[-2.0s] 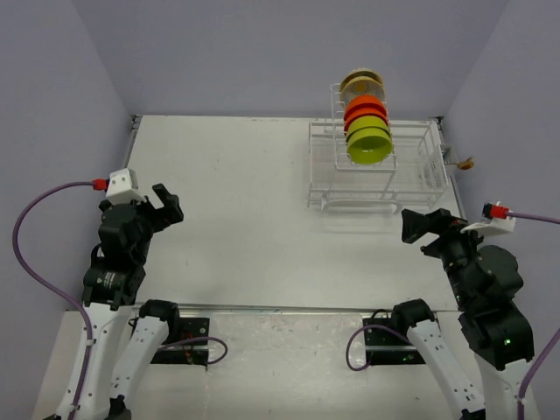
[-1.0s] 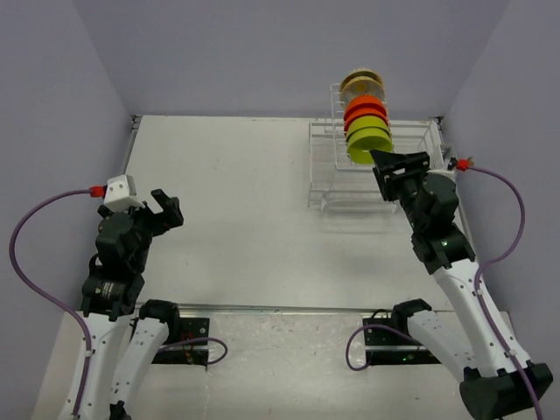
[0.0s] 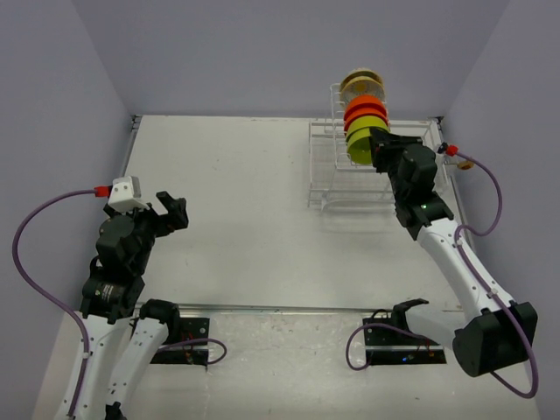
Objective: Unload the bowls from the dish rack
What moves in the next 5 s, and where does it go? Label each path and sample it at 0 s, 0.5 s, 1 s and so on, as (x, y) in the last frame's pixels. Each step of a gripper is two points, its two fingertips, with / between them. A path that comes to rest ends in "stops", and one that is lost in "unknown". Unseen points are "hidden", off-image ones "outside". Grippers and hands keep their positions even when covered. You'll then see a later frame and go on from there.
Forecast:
green bowl: (369, 145) (373, 144) (379, 143) (389, 151) (317, 162) (279, 229) (265, 231) (261, 225) (257, 214) (237, 175) (237, 161)
robot's left gripper: (150, 205)/(183, 199) (151, 205)/(185, 199) (151, 205)/(185, 199) (154, 205)/(187, 199) (164, 158)/(197, 156) (243, 183)/(267, 184) (252, 206)/(275, 210) (250, 219)/(251, 219) (246, 210)/(247, 211) (221, 179)/(221, 179) (222, 168)/(223, 167)
robot's right gripper: (373, 129)/(372, 135) (374, 130)/(374, 131) (384, 131)/(384, 132) (393, 137)/(392, 137) (307, 165)/(308, 164) (278, 258)/(278, 257) (271, 253)/(271, 252) (269, 245)/(268, 244) (273, 258)/(271, 224) (310, 229)/(338, 200) (375, 225)/(398, 214)

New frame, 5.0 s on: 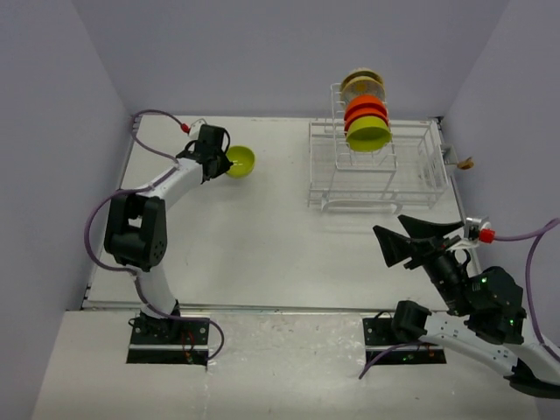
green bowl: (238, 161) (227, 160) stops
robot's left gripper: (222, 168)/(223, 167) (214, 167)/(215, 166) (214, 164)/(215, 164) (203, 172)/(224, 158) (189, 158)/(215, 142) (172, 195)/(205, 193) (168, 206)/(201, 206) stops
robot's right gripper: (375, 225)/(398, 214) (356, 231)/(384, 224) (353, 219)/(383, 213) (334, 204)/(364, 202) (347, 150)/(368, 163) (370, 123)/(372, 144) (374, 124)/(373, 139) (377, 123)/(376, 129) (375, 123)/(375, 124) (382, 124)/(382, 125) (375, 123)/(375, 123)

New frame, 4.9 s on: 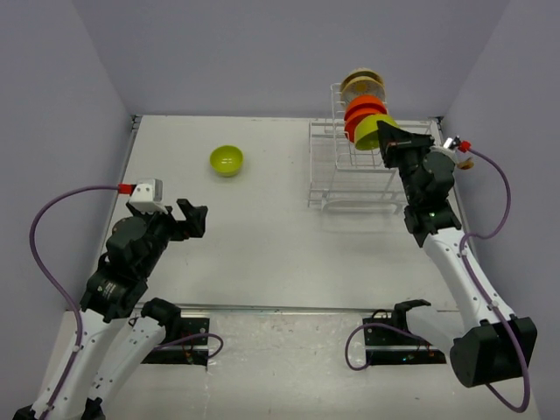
green bowl: (376, 133) (348, 147) (290, 209) (267, 214) (262, 206) (241, 193) (202, 170) (200, 156) (214, 145) (227, 141) (226, 151)
robot's left gripper: (173, 206)/(205, 206) (174, 172)/(207, 173) (237, 156)/(263, 163) (239, 191)/(264, 199) (244, 199)/(244, 199) (222, 188)/(222, 188) (179, 173)/(179, 173) (177, 157)/(177, 157) (200, 144)/(200, 144) (212, 147)/(212, 147) (210, 159)/(210, 159)
robot's right gripper: (379, 122)/(379, 122) (331, 148)/(331, 148) (284, 244)/(284, 243) (273, 235)/(273, 234) (263, 228)/(263, 227) (263, 232)/(266, 199) (279, 213)/(305, 181) (332, 208)/(366, 188) (330, 213)/(363, 194) (320, 216)/(353, 196) (321, 215)/(354, 196)

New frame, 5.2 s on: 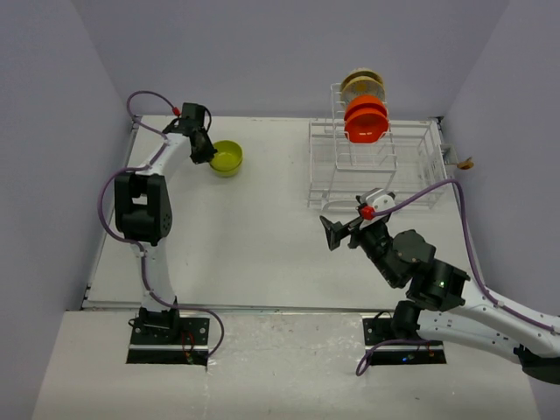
orange bowl: (366, 123) (366, 123) (366, 123) (366, 123) (366, 123) (366, 123) (366, 123) (368, 122) (370, 120) (372, 118) (337, 150)
robot's left gripper: (210, 160)/(210, 160) (198, 167)/(222, 155) (159, 186)/(191, 179) (153, 206)/(186, 199) (157, 205)/(189, 199) (159, 205)/(191, 200) (160, 204)/(192, 200) (160, 204)/(192, 200) (160, 204)/(192, 200) (159, 204)/(191, 199) (163, 200)/(195, 195)
robot's right gripper: (320, 215)/(353, 196) (321, 215)/(354, 196) (332, 180)/(362, 182) (380, 114)/(385, 140) (369, 111)/(367, 125) (366, 109)/(365, 118) (369, 110)/(369, 110) (373, 109)/(373, 109) (377, 107)/(377, 107) (377, 106)/(377, 106) (311, 128)/(311, 128)

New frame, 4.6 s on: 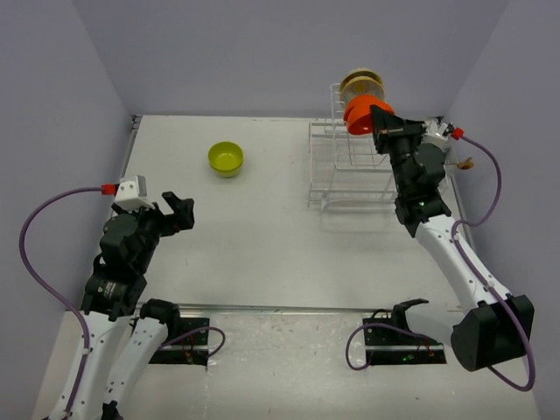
orange bowl: (370, 116) (325, 163) (280, 209) (265, 220) (263, 214) (267, 200) (271, 186) (266, 181) stops
robot's left gripper: (158, 204)/(191, 199) (171, 183)/(203, 180) (225, 177)/(251, 180) (245, 206)/(258, 209) (255, 210)/(255, 210) (246, 192)/(246, 192) (246, 186)/(246, 186) (239, 184)/(261, 180) (169, 174)/(201, 163) (141, 210)/(175, 197) (128, 213)/(159, 196)
robot's right gripper: (372, 106)/(372, 106) (280, 168)/(280, 168) (264, 242)/(264, 242) (270, 238)/(270, 238) (268, 235)/(268, 235) (281, 222)/(295, 187) (314, 158)/(349, 143) (313, 157)/(347, 146) (316, 147)/(348, 146) (344, 119)/(366, 134) (380, 95)/(381, 118)

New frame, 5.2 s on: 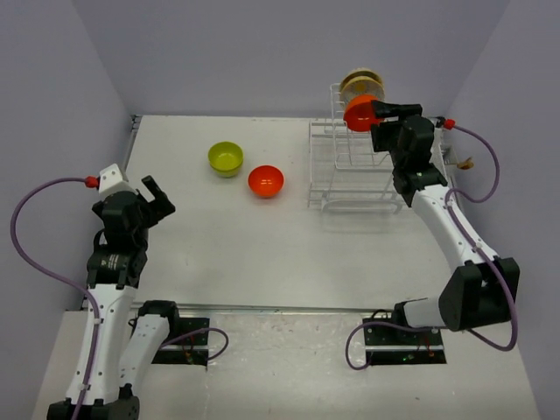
orange bowl: (365, 113) (365, 113) (365, 112) (369, 108) (354, 105) (292, 134) (281, 182) (273, 190) (263, 169) (263, 168) (266, 177)
robot's left gripper: (132, 210)/(163, 194) (140, 209)/(171, 195) (142, 209)/(174, 196) (142, 208)/(174, 195) (144, 208)/(176, 195) (193, 122)/(224, 123) (251, 172)/(281, 182) (261, 185)/(261, 185) (246, 169)/(247, 169) (252, 163)/(252, 163) (251, 181)/(251, 181)
robot's right gripper: (373, 102)/(372, 123) (369, 94)/(368, 112) (365, 96)/(365, 97) (369, 94)/(368, 95) (367, 82)/(367, 83) (273, 200)/(273, 199) (281, 226)/(281, 225) (275, 215)/(275, 214) (287, 220)/(299, 185) (348, 191)/(384, 165) (326, 198)/(358, 171)

